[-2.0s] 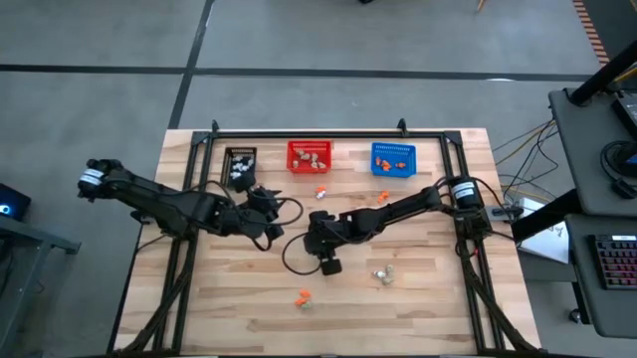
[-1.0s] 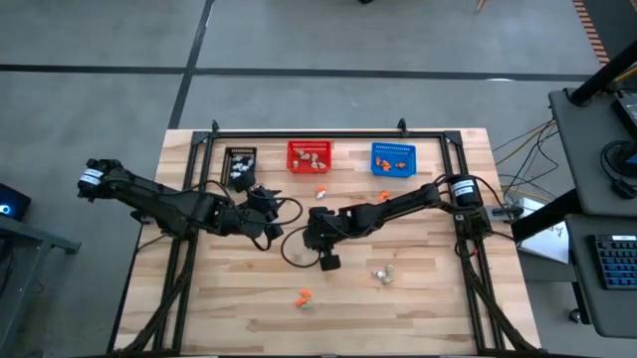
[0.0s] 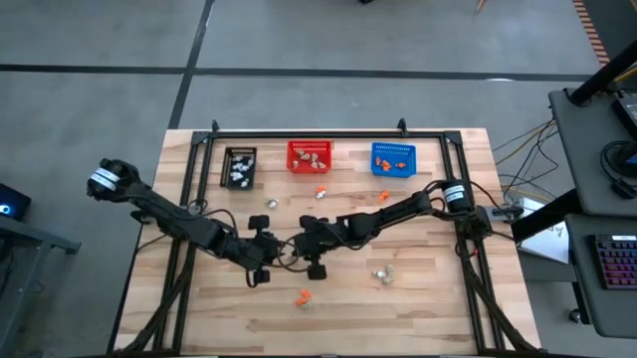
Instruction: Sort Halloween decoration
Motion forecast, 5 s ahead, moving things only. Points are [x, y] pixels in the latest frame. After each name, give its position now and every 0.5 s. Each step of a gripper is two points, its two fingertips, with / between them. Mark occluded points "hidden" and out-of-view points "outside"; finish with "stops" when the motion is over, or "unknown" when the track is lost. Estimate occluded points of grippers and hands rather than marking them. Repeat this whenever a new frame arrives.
beige skull decoration: [288, 254] [289, 255] [291, 256] [292, 257] hidden hidden [314, 153] [312, 151] [312, 151] [317, 155] [320, 155]
robot's left gripper: [284, 248]/[284, 253] [284, 247]/[284, 253] [284, 247]/[284, 253] [280, 247]/[281, 252] [273, 239]/[274, 244] [271, 228]/[272, 233] [271, 224]/[272, 229] [270, 217]/[272, 222] stops
robot's right gripper: [293, 255]/[293, 255] [292, 256]/[292, 245] [293, 260]/[293, 248] [293, 256]/[293, 252] [295, 247]/[295, 242] [302, 201]/[303, 196] [312, 157]/[313, 153] [309, 149]/[311, 145] [313, 152]/[315, 148] [313, 154]/[317, 146] [327, 159]/[330, 151]

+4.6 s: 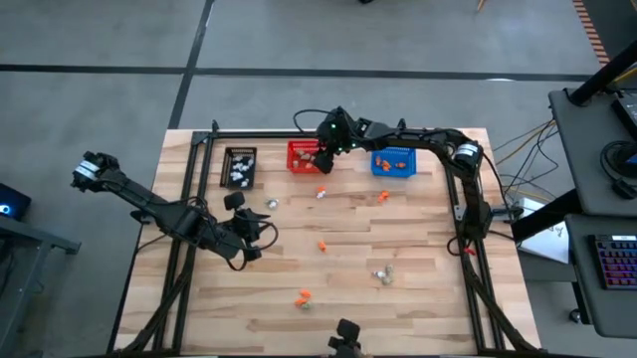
robot's left gripper: [270, 217]/[272, 222] [273, 214]/[275, 219] [277, 206]/[280, 211] [278, 208]/[280, 212] [274, 202]/[275, 206] [271, 200]/[274, 207] [271, 202]/[274, 209] [271, 203]/[274, 210] [274, 204]/[277, 210] [276, 209]/[277, 209] [270, 193]/[270, 193]
robot's right gripper: [313, 154]/[318, 145] [332, 165]/[335, 157] [339, 200]/[341, 191] [338, 217]/[339, 206] stops

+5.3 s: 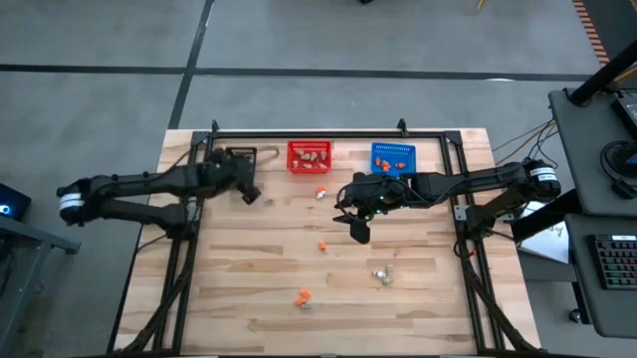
robot's left gripper: [249, 171]/[250, 171] [235, 161]/[236, 161] [235, 158]/[239, 162] [251, 160]/[256, 164] [280, 178]/[284, 184] [286, 186]/[289, 192] stops
robot's right gripper: [334, 219]/[335, 209] [334, 219]/[335, 209] [334, 218]/[335, 208] [334, 218]/[335, 208] [339, 218]/[342, 209] [364, 202]/[371, 197] [382, 194]/[391, 191] [376, 198]/[384, 194] [373, 199]/[382, 195] [376, 199]/[379, 198] [374, 198]/[374, 198]

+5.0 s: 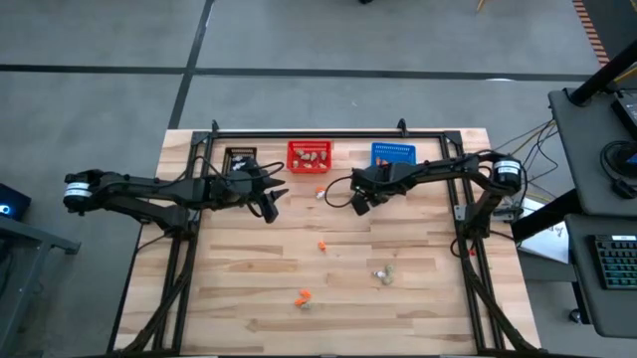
robot's left gripper: [285, 183]/[288, 189] [285, 183]/[288, 189] [285, 183]/[288, 189] [285, 183]/[288, 189] [285, 183]/[288, 189] [285, 183]/[288, 189] [285, 183]/[288, 189] [291, 193]/[293, 200] [300, 204]/[302, 211] [312, 225]/[311, 232] [319, 234]/[317, 247]
robot's right gripper: [374, 198]/[374, 198] [350, 178]/[350, 178] [381, 152]/[381, 152] [396, 153]/[396, 153] [393, 157]/[397, 155] [391, 154]/[397, 151] [372, 168]/[376, 164] [360, 208]/[361, 203] [363, 223]/[363, 219] stops

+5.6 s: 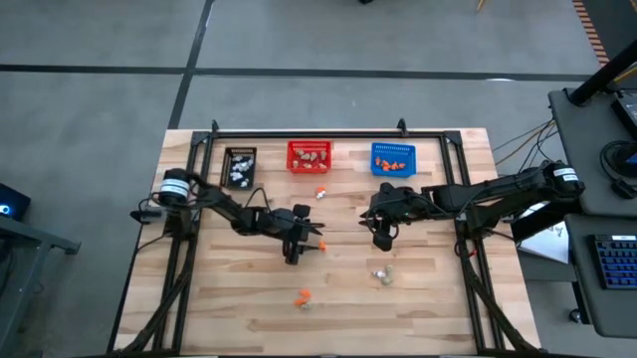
orange pumpkin decoration: [321, 245] [322, 245] [324, 245] [325, 240] [330, 220] [331, 219] [331, 218] [331, 218] hidden hidden hidden
robot's left gripper: [321, 236]/[319, 248] [323, 238]/[321, 249] [322, 243]/[321, 246] [324, 240]/[324, 240] [327, 219]/[327, 219] [329, 219]/[329, 219] [329, 219]/[329, 219] [328, 217]/[329, 222] [325, 216]/[326, 227] stops
robot's right gripper: [360, 223]/[360, 218] [359, 223]/[360, 218] [359, 223]/[360, 218] [355, 221]/[356, 217] [345, 222]/[346, 213] [332, 225]/[335, 212] [333, 220]/[334, 214] [334, 218]/[334, 217] [355, 188]/[356, 187] [388, 157]/[389, 156] [399, 164]/[400, 163]

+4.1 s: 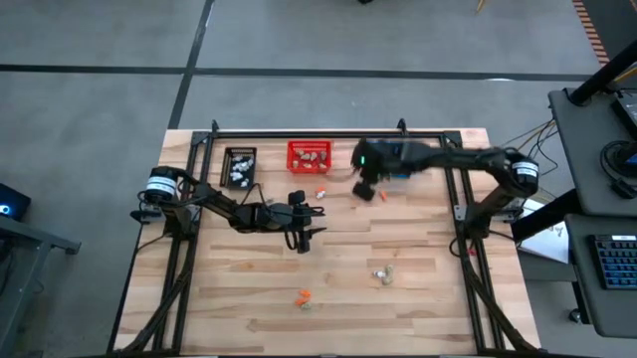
robot's left gripper: [325, 216]/[326, 227] [325, 216]/[326, 227] [325, 216]/[326, 227] [325, 216]/[326, 227] [325, 216]/[326, 227] [313, 212]/[314, 223] [280, 203]/[282, 213] [269, 194]/[271, 205] [270, 192]/[271, 203] stops
robot's right gripper: [361, 176]/[362, 175] [396, 161]/[397, 160] [397, 163]/[399, 162] [395, 161]/[397, 160] [391, 161]/[396, 159] [387, 153]/[390, 151] [369, 170]/[371, 167] [362, 191]/[363, 187] stops

